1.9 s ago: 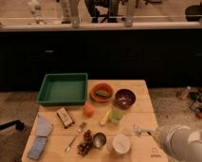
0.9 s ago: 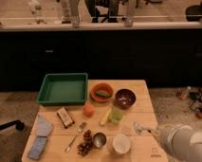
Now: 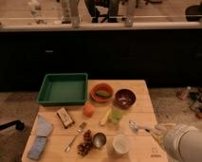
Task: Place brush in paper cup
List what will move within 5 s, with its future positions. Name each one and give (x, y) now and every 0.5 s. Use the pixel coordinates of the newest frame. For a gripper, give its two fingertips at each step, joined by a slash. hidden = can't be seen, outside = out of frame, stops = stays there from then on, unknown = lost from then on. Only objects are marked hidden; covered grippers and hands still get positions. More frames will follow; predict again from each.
white dish brush: (145, 129) (143, 135) (141, 138) (138, 141) (135, 145) (131, 147) (129, 146) (128, 144) (128, 145) (127, 147) (125, 147)
robot's right gripper: (158, 131)/(157, 132) (158, 137)/(156, 138) (157, 138)/(155, 140) (154, 142)/(153, 144) (151, 145)/(150, 148) (146, 149)/(145, 151) (142, 146)/(141, 148) (140, 143)/(139, 145) (139, 144)/(139, 146) (137, 145)/(137, 147) (134, 145)/(133, 147)

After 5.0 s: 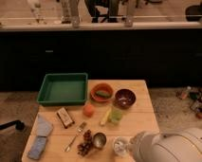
white dish brush: (125, 147) (121, 147) (117, 145) (117, 143) stops
white paper cup: (121, 146) (116, 147) (114, 146) (114, 144) stops
robot's right gripper: (134, 145)/(133, 147) (127, 144)/(126, 146) (121, 142)/(121, 144) (121, 138)/(120, 140) (121, 134)/(120, 136) (122, 133)/(121, 137) (121, 133)/(120, 137) (122, 133)/(121, 137) (122, 133)/(121, 137) (122, 132)/(120, 138) (125, 124)/(117, 147)

